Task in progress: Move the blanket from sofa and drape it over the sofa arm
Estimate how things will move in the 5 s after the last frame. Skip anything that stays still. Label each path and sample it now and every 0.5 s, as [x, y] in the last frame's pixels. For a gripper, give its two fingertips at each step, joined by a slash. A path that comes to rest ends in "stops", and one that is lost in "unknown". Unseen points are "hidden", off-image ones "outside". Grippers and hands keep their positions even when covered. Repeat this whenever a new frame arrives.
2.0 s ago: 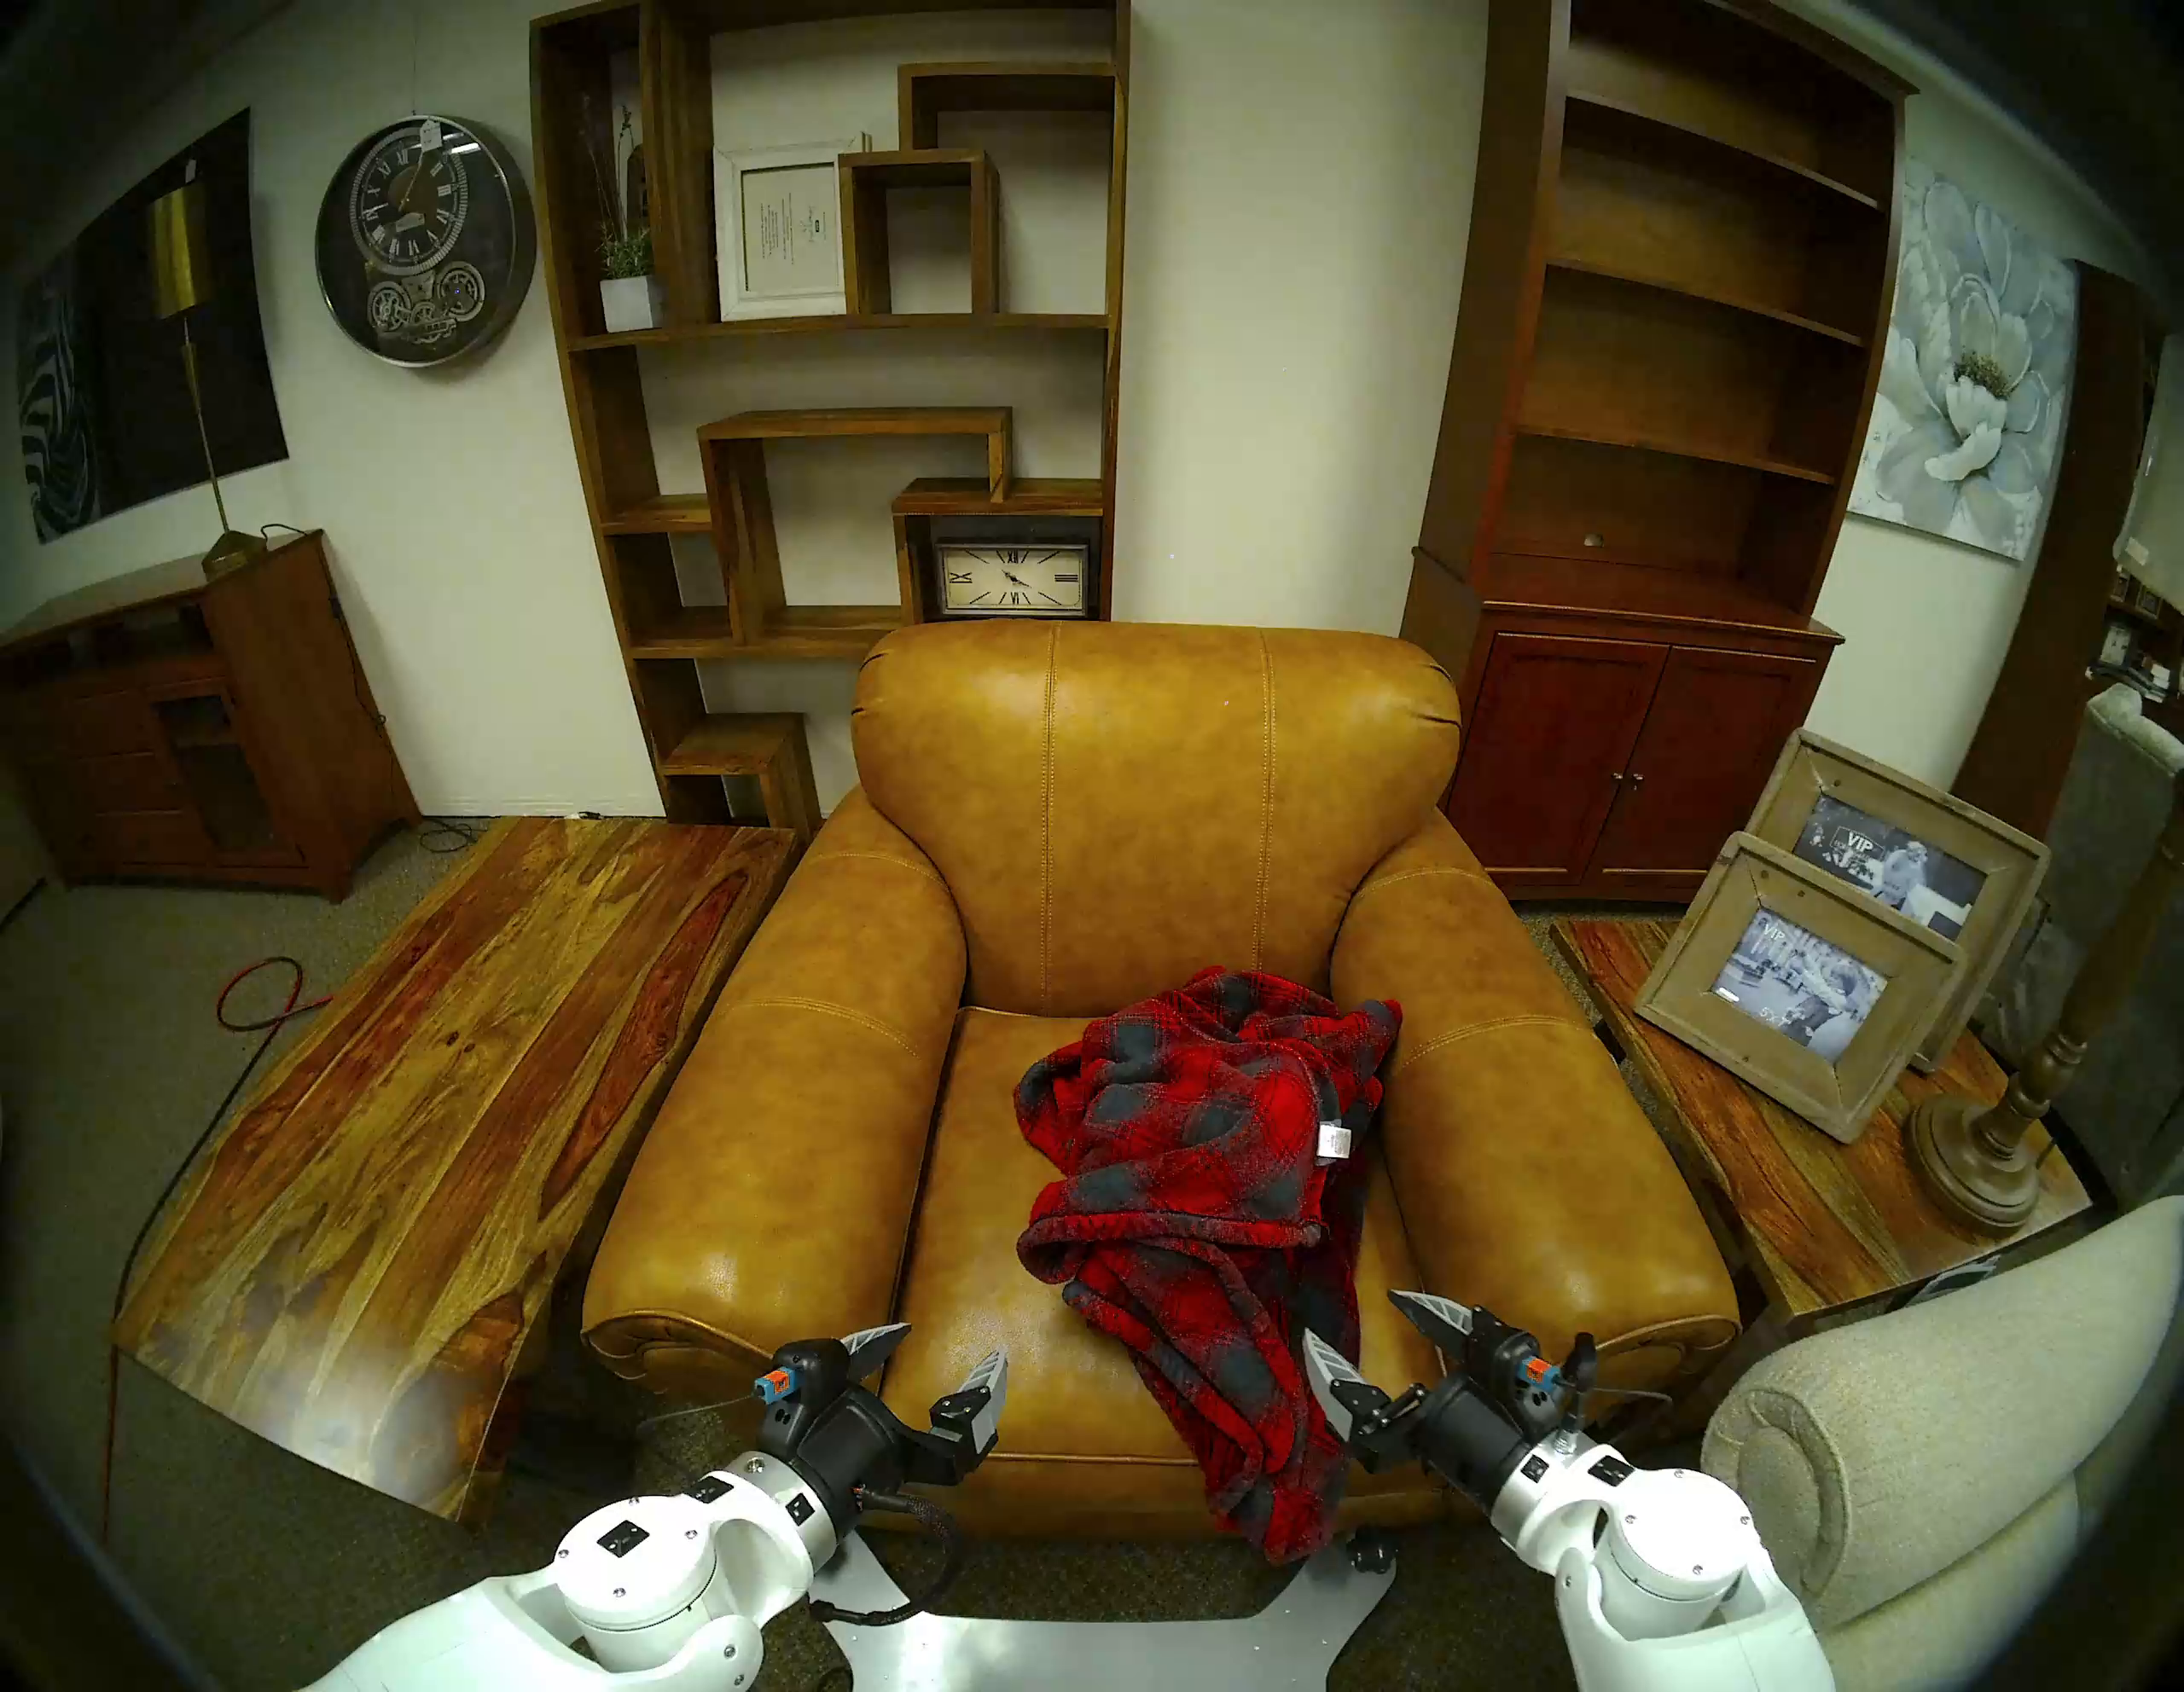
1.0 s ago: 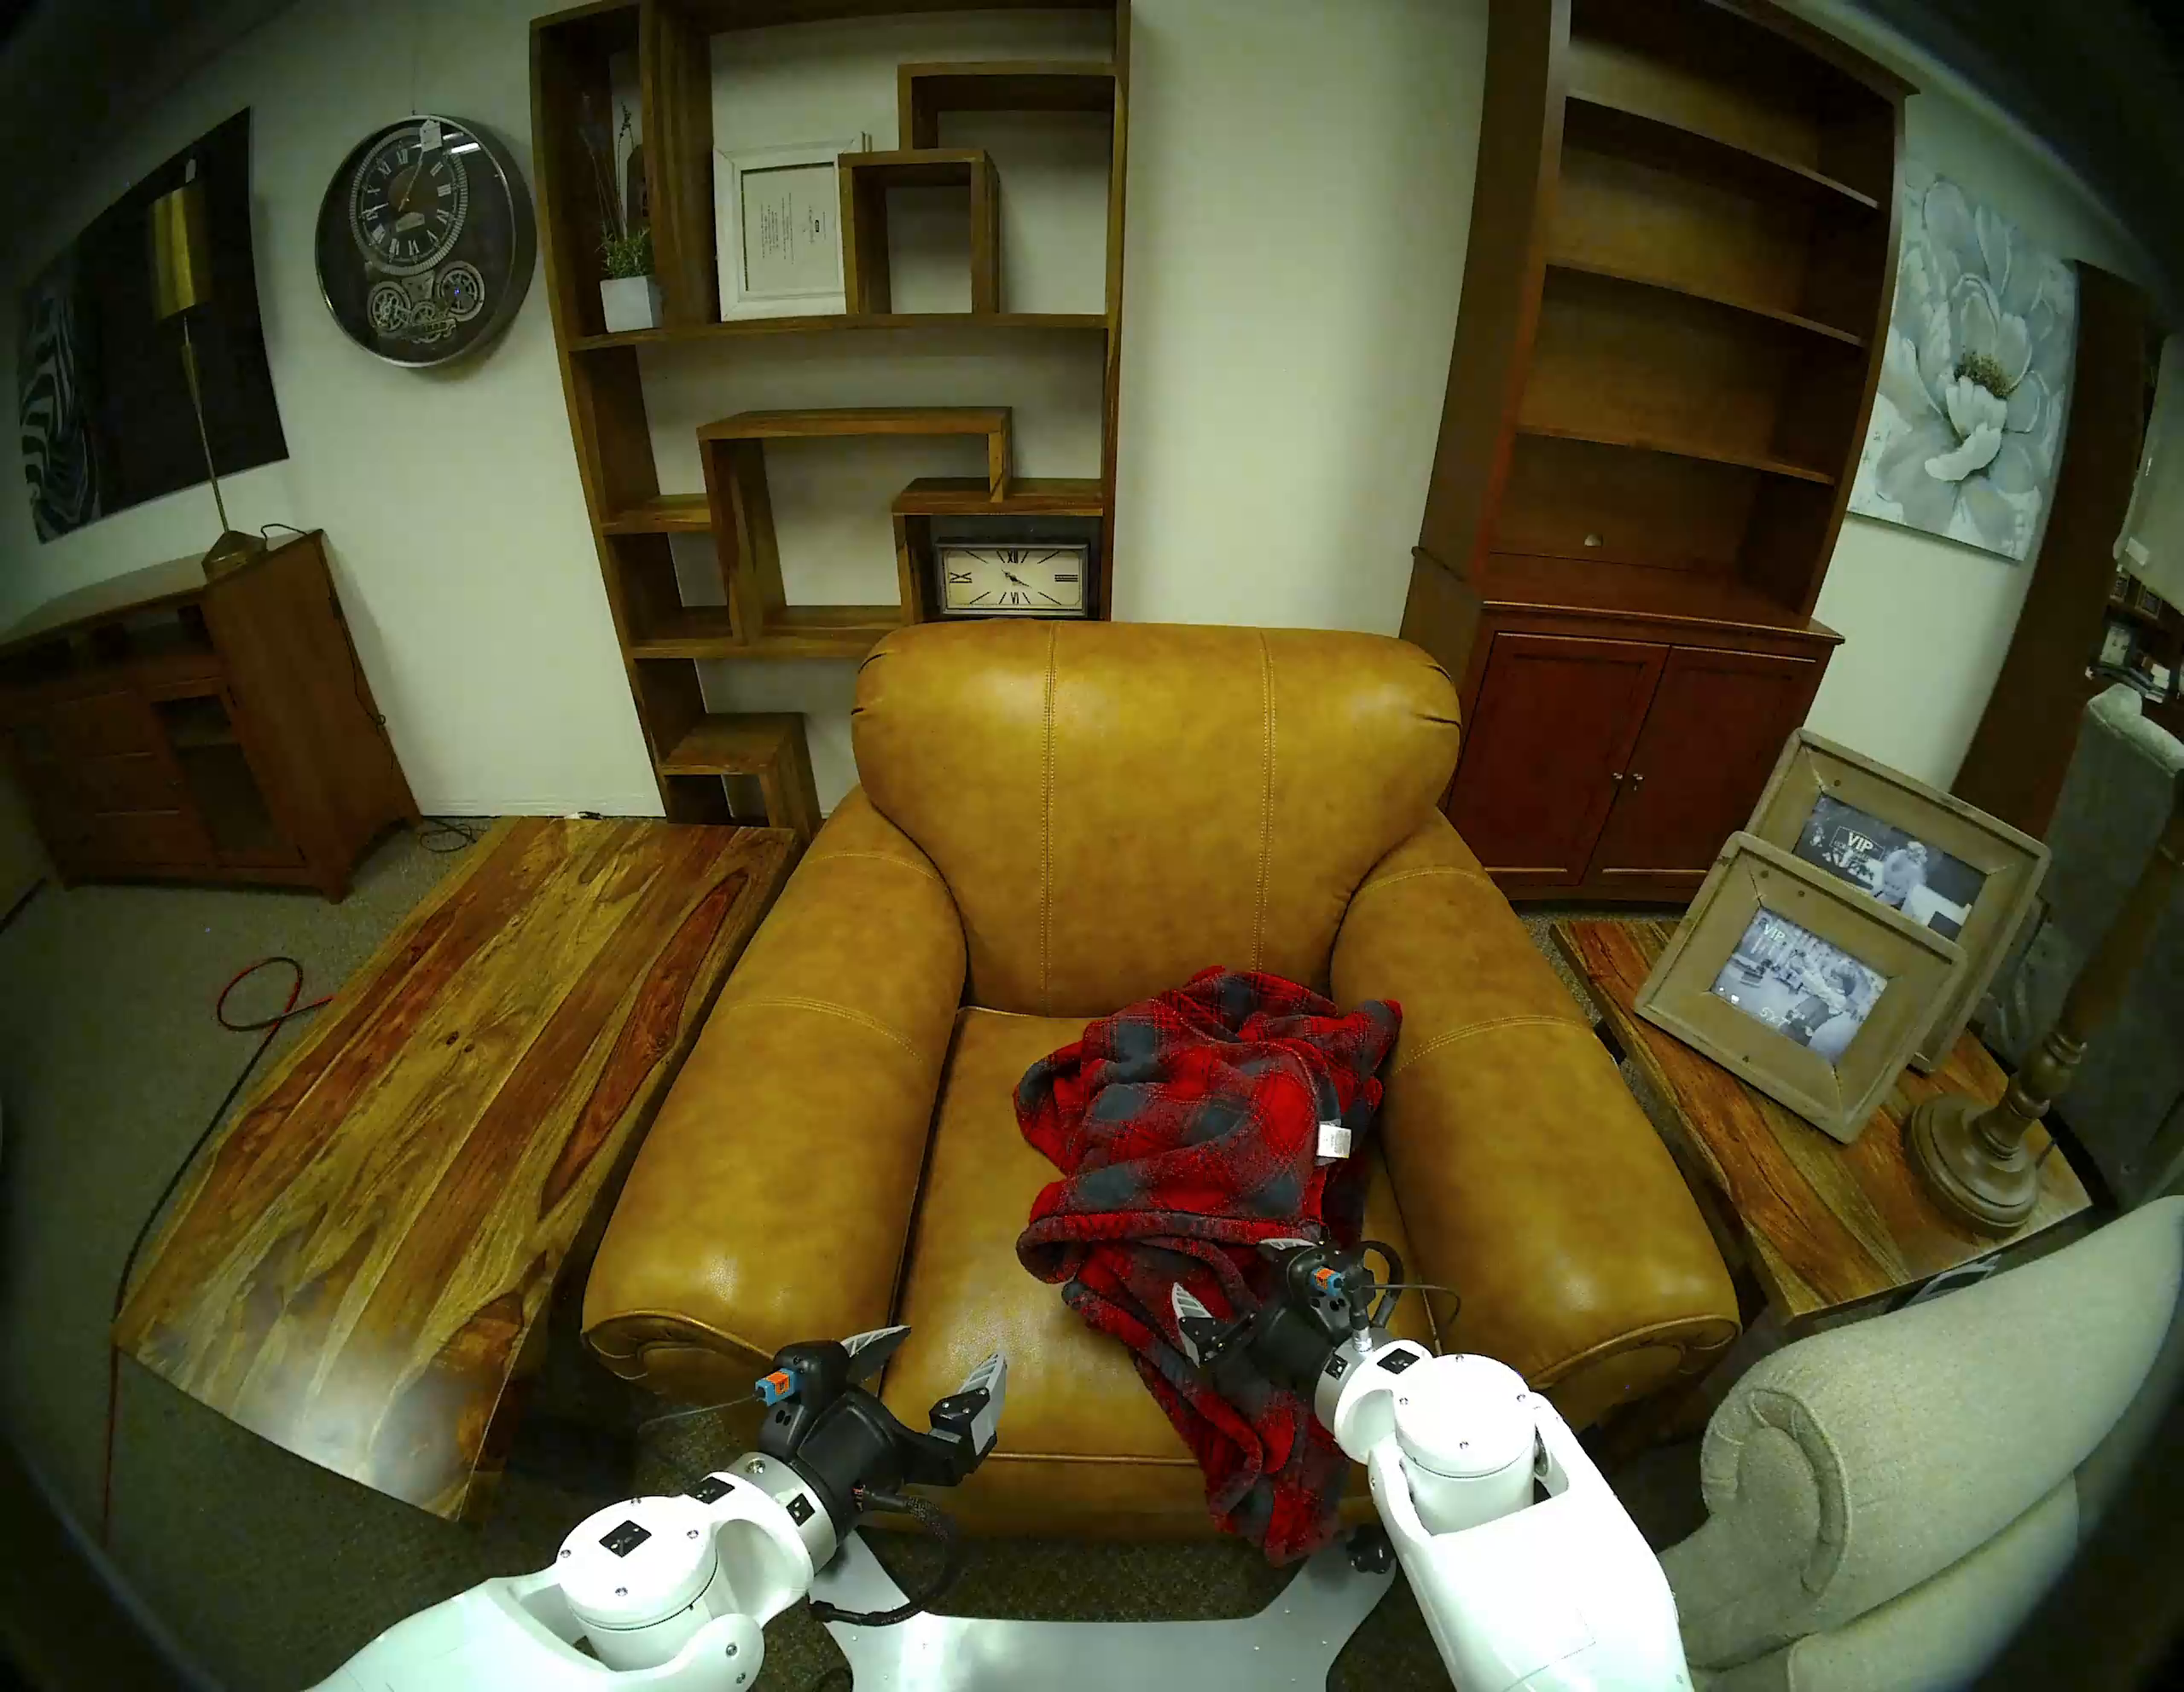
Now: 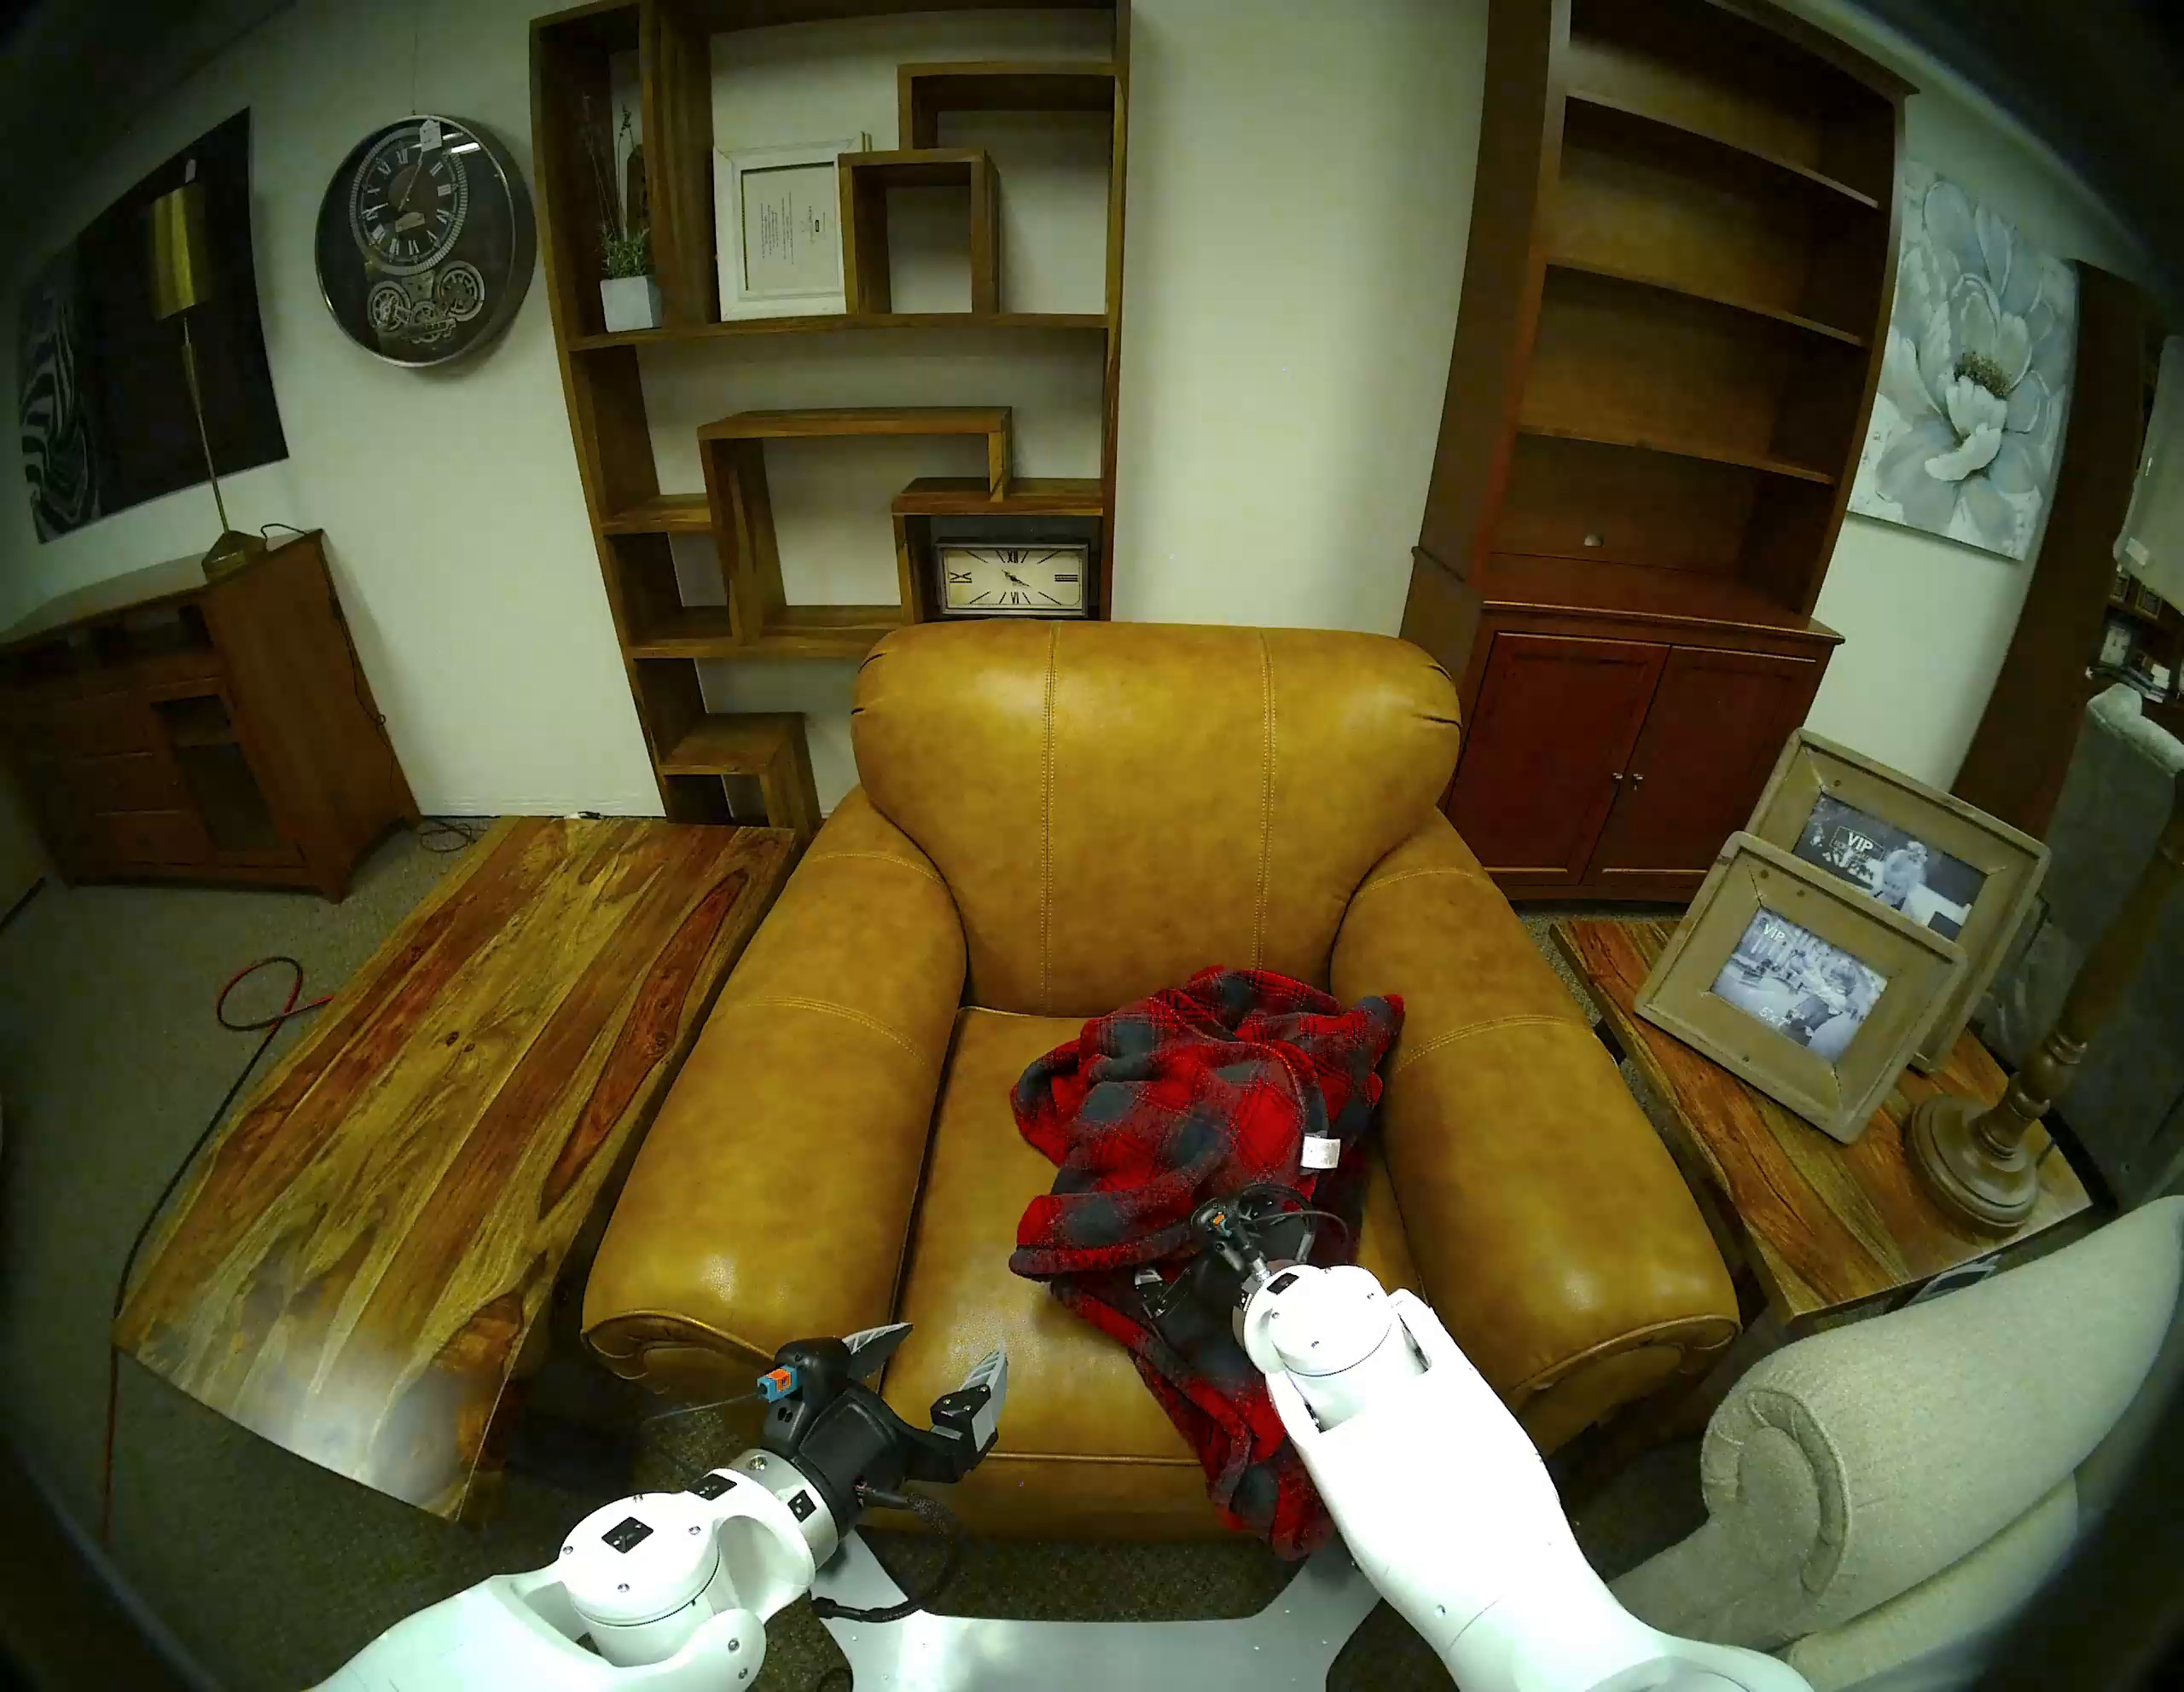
red and gray plaid blanket: [1208, 1190] [1211, 1184] [1226, 1167] [1256, 1137] [1310, 1112] [1372, 1095] [1438, 1094] [1481, 1104] [1520, 1115] [1545, 1125] [1561, 1132]
robot's right gripper: [1218, 1208]/[1153, 1260] [1210, 1230]/[1162, 1283] [1200, 1236]/[1197, 1241] [1271, 1098]/[1268, 1102] [1424, 950]/[1419, 954] [1525, 937]/[1522, 942] [1662, 950]/[1659, 955] [1738, 977]/[1735, 982] [1799, 995]/[1797, 1000] [1838, 988]/[1837, 992] [1862, 994]/[1860, 998]

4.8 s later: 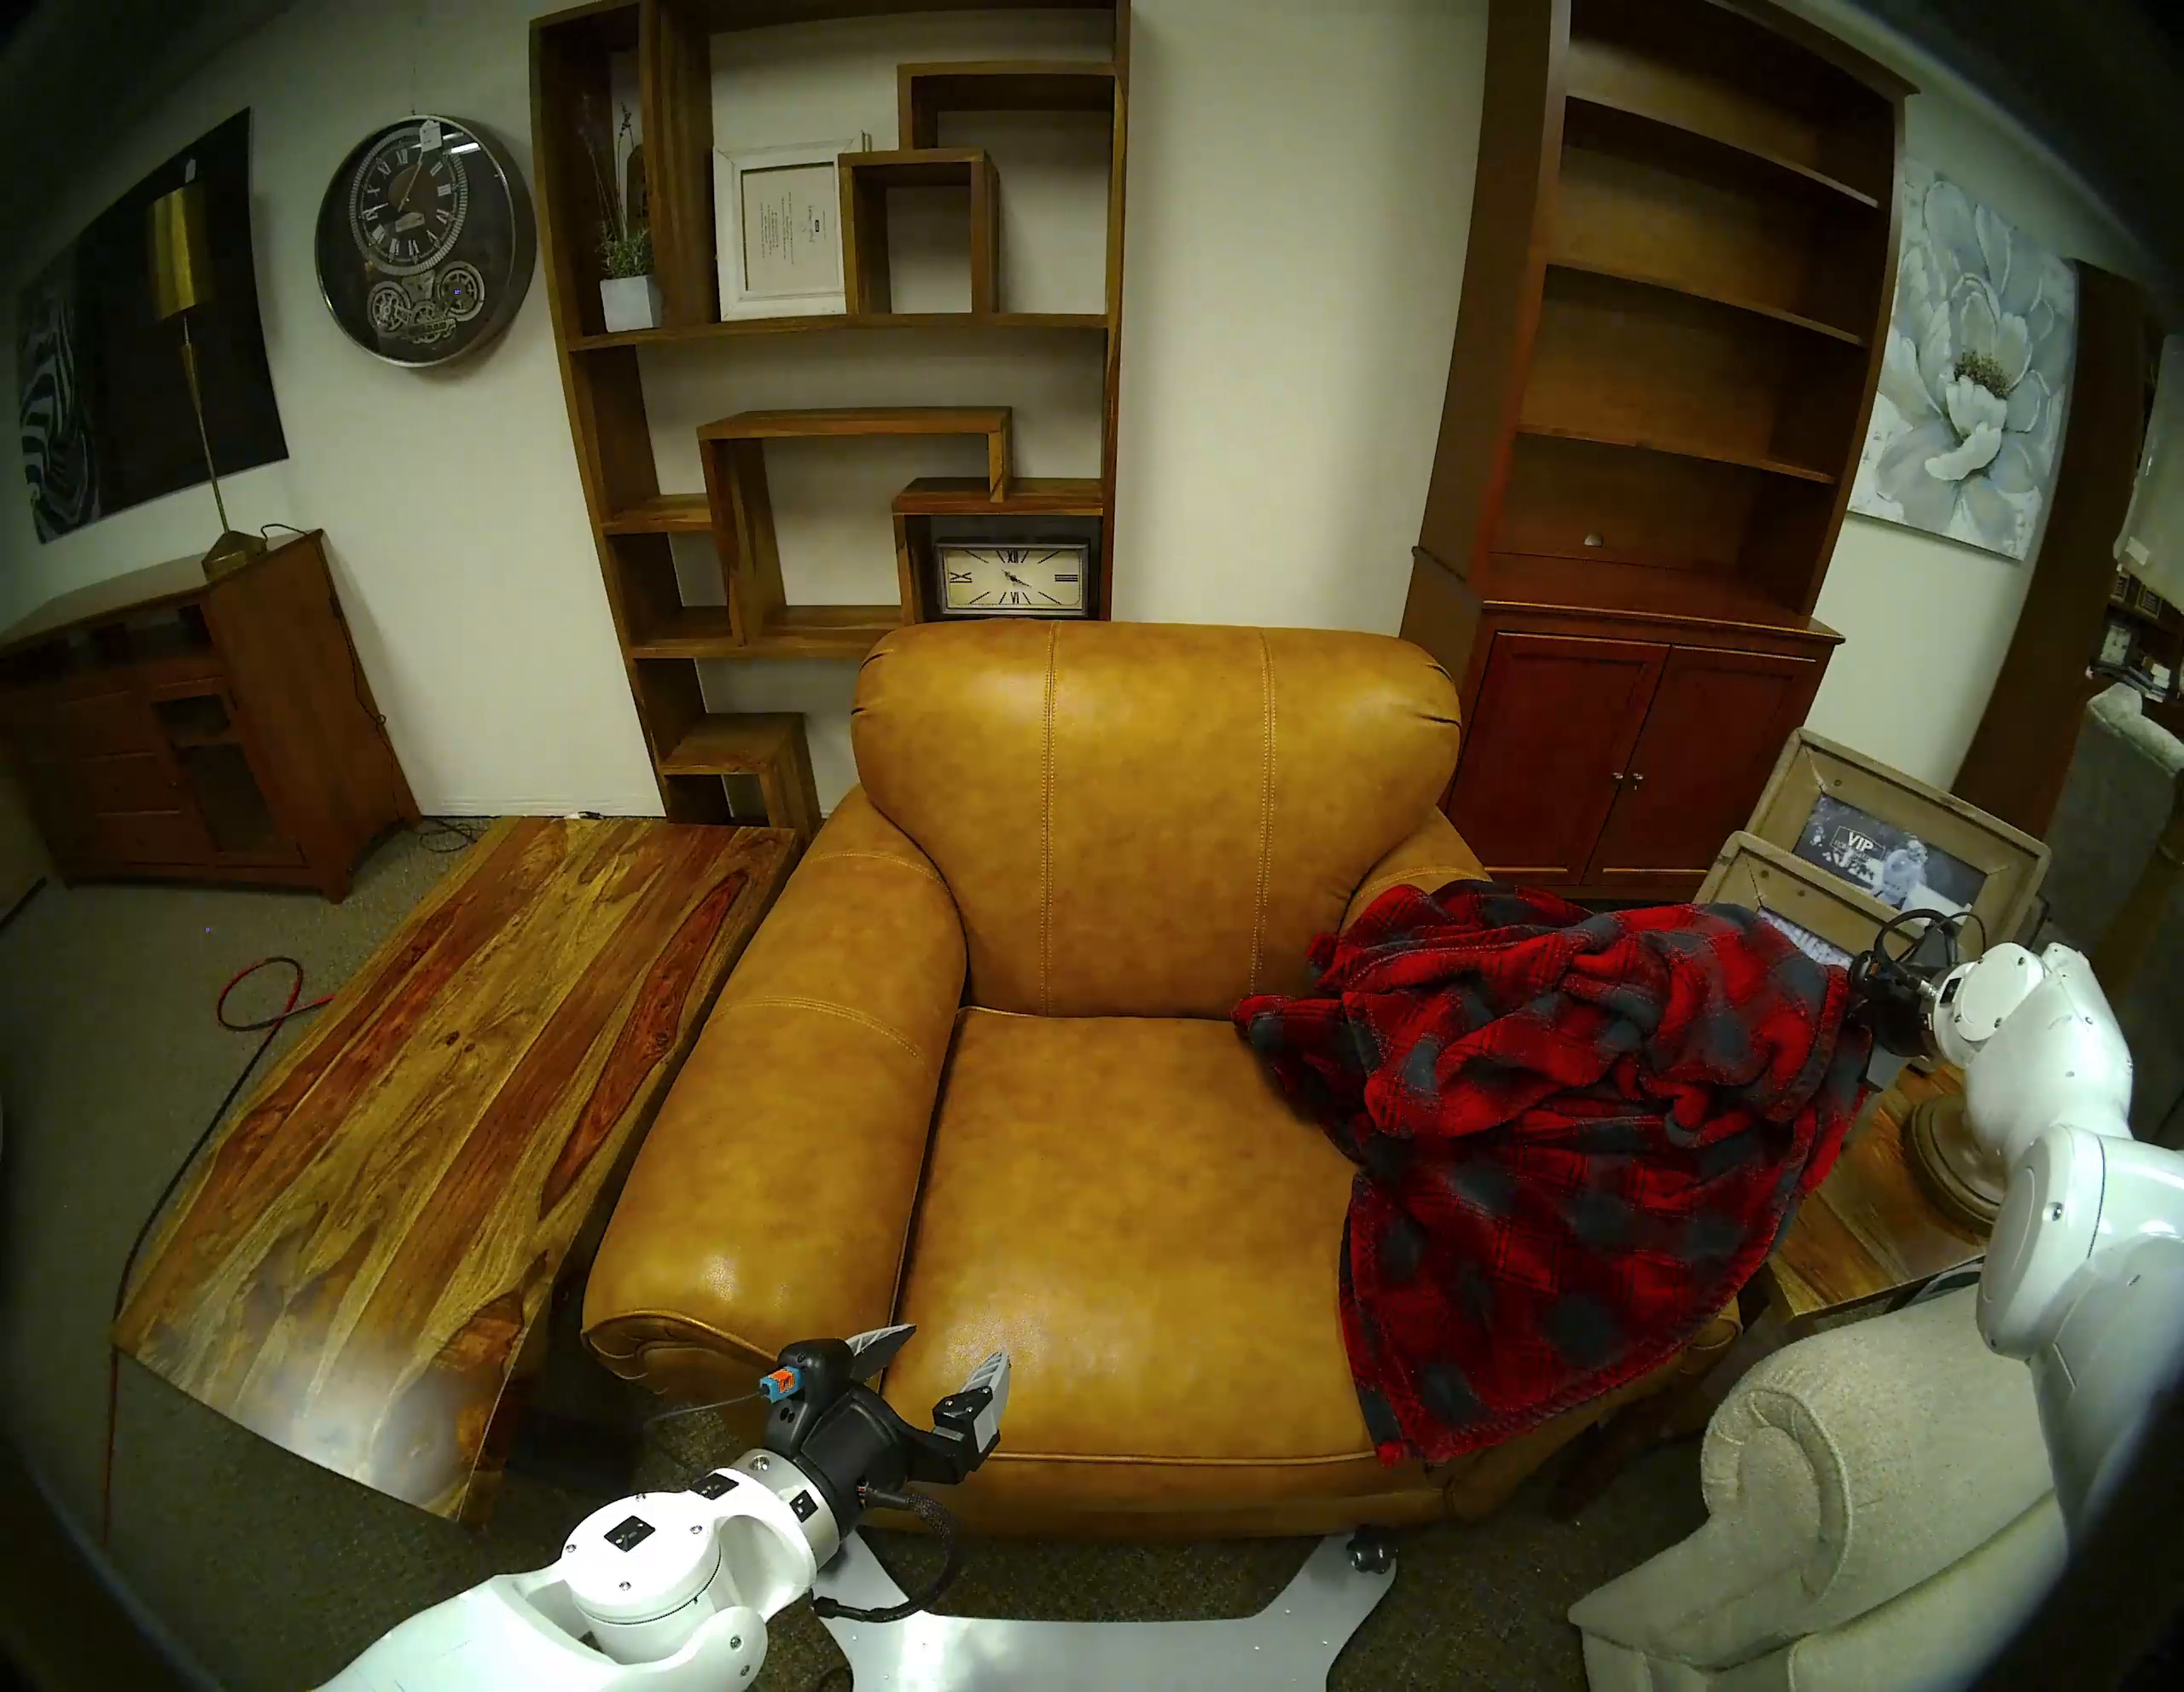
red and gray plaid blanket: [1560, 1129] [1563, 1136] [1558, 1145] [1552, 1154] [1548, 1160] [1544, 1160] stops
robot's right gripper: [1859, 986]/[1858, 990] [1865, 999]/[1863, 1003] [1869, 1000]/[1867, 1004] [1895, 958]/[1856, 1030] [1902, 956]/[1863, 1029] [1903, 947]/[1862, 1019] [1863, 924]/[1818, 993] [1852, 919]/[1810, 984] [1799, 948]/[1791, 964] [1706, 948]/[1689, 1031] [1710, 979]/[1710, 1067]

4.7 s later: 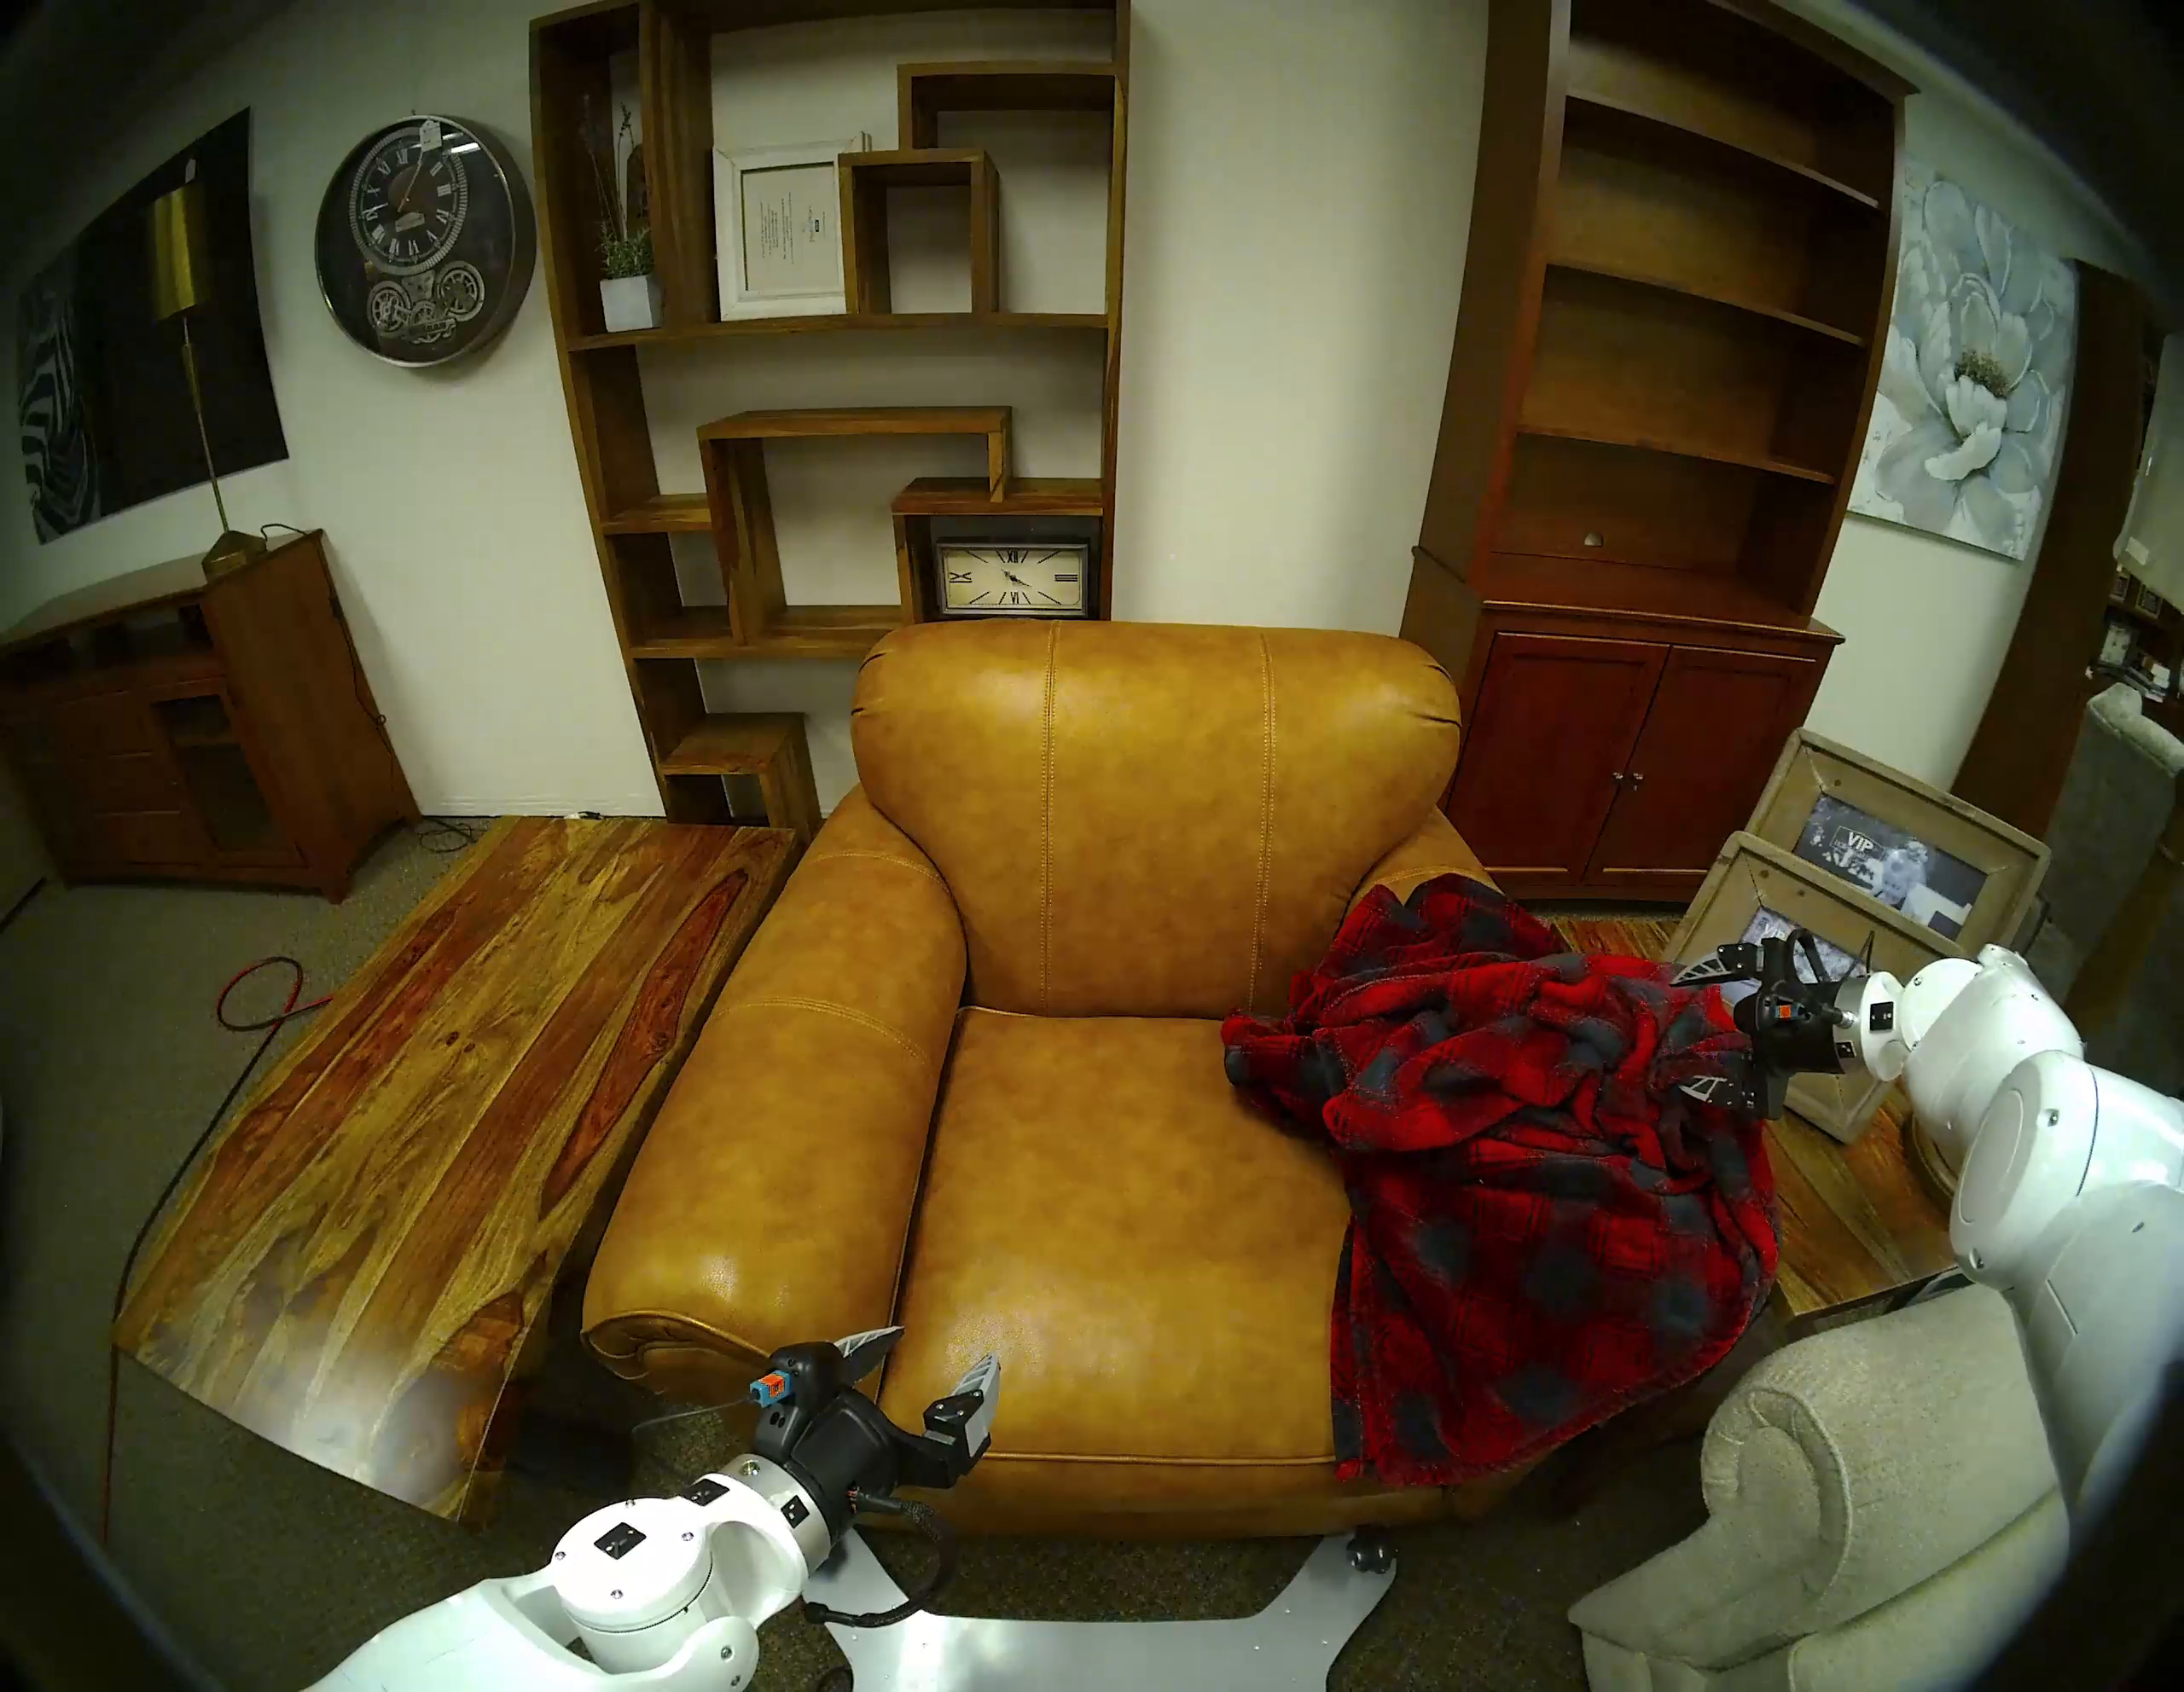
robot's right gripper: [1680, 975]/[1675, 1061] [1752, 1001]/[1760, 1090] [1795, 1023]/[1806, 1113] [1762, 1053]/[1776, 1142] [1695, 1001]/[1705, 1089] [1586, 969]/[1598, 1056] [1448, 1004]/[1478, 1086] [1415, 1049]/[1457, 1124] [1422, 1050]/[1454, 1125] [1441, 1078]/[1447, 1091] [1552, 968]/[1555, 976]

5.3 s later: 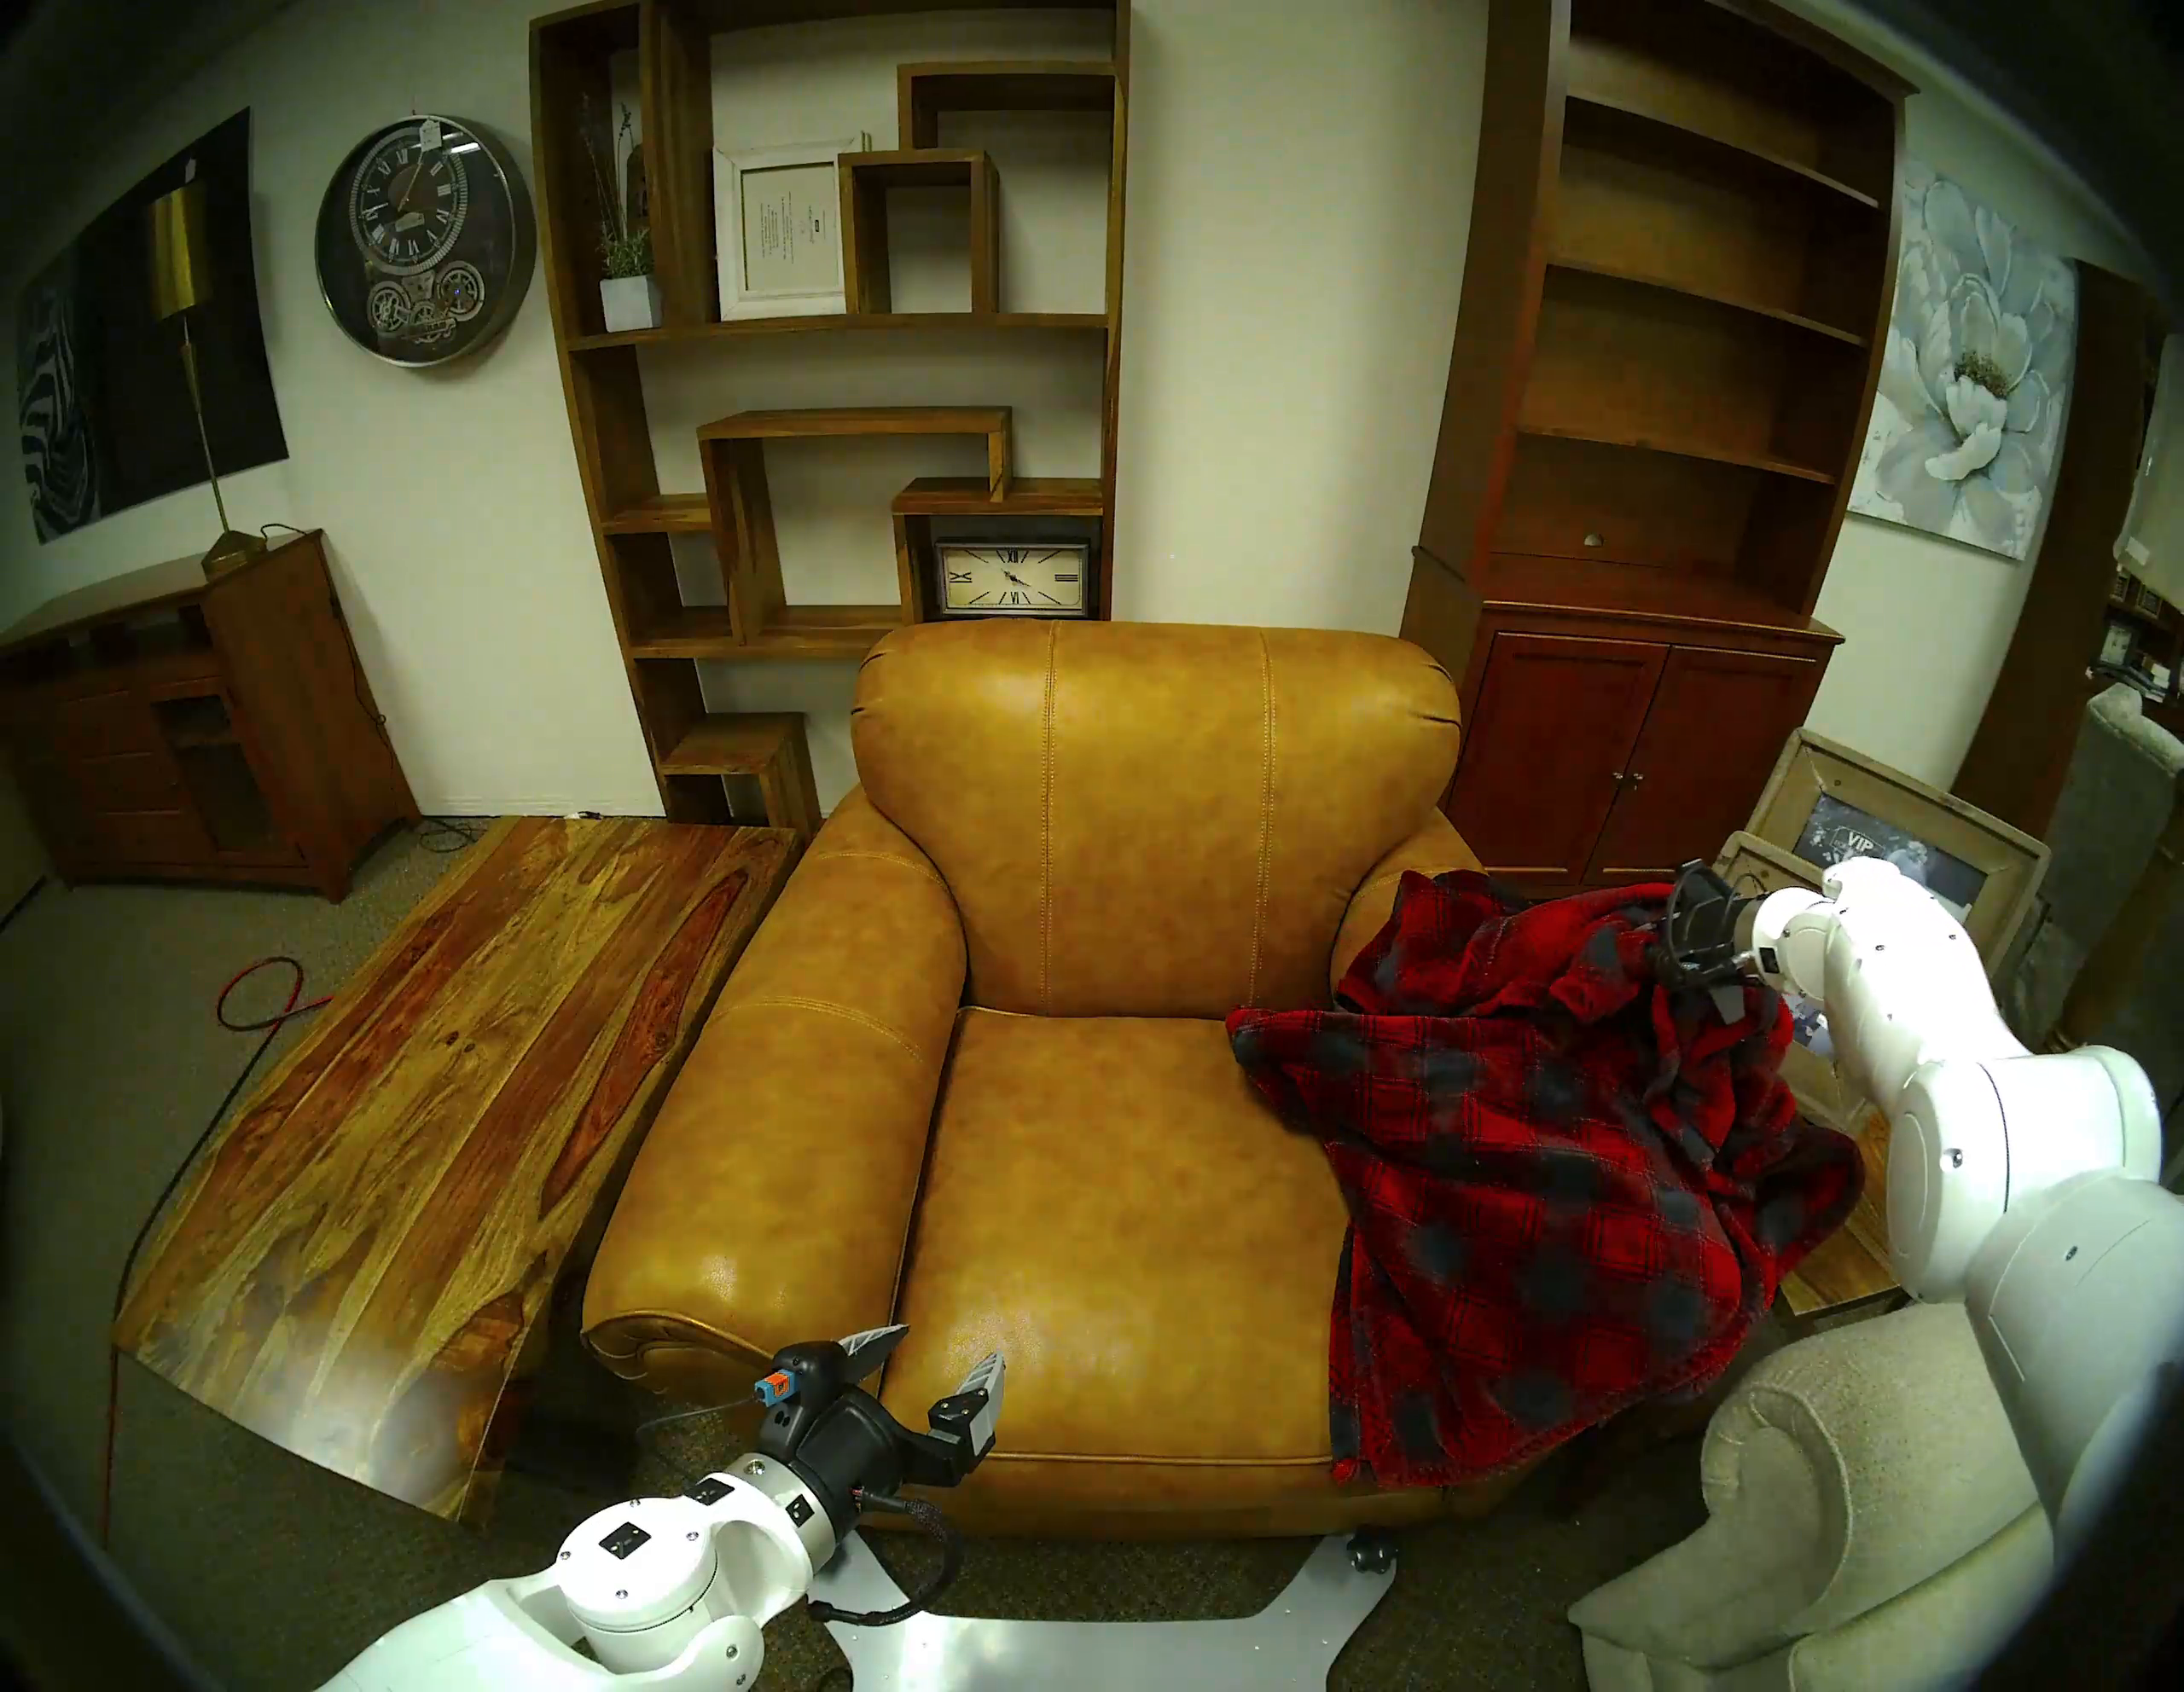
red and gray plaid blanket: [1556, 1156] [1561, 1161] [1563, 1163] [1563, 1163] [1563, 1163] [1563, 1163] [1560, 1162] [1556, 1160] [1575, 1129] [1593, 1097] [1592, 1111]
robot's right gripper: [1645, 926]/[1647, 935] [1708, 950]/[1717, 973] [1666, 928]/[1689, 1010] [1512, 919]/[1535, 1000] [1395, 980]/[1424, 1056] [1362, 1002]/[1388, 1078] [1369, 1057]/[1392, 1129] [1419, 1092]/[1422, 1100] [1515, 963]/[1515, 966] [1641, 863]/[1641, 866] [1660, 908]/[1661, 981]

